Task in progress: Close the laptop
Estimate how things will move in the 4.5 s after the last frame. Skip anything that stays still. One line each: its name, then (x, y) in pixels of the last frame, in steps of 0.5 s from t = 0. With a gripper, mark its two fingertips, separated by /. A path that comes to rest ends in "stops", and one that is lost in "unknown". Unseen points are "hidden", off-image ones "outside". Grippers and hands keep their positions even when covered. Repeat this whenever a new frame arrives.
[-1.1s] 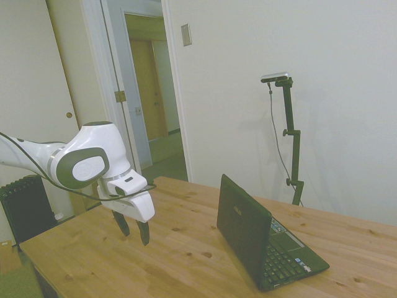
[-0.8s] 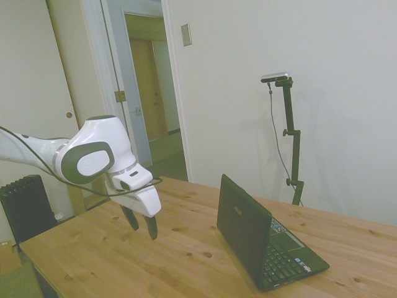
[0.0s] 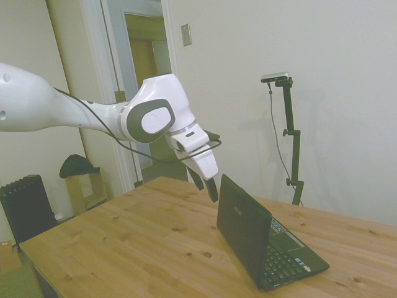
gripper: (215, 200)/(202, 189) (231, 208)/(221, 194) (240, 203)/(231, 192) (244, 203)/(240, 198) (260, 209)/(260, 209) (283, 232)/(283, 232) (232, 200)/(232, 200) (258, 196)/(258, 196) (280, 213)/(280, 213) (303, 240)/(303, 240)

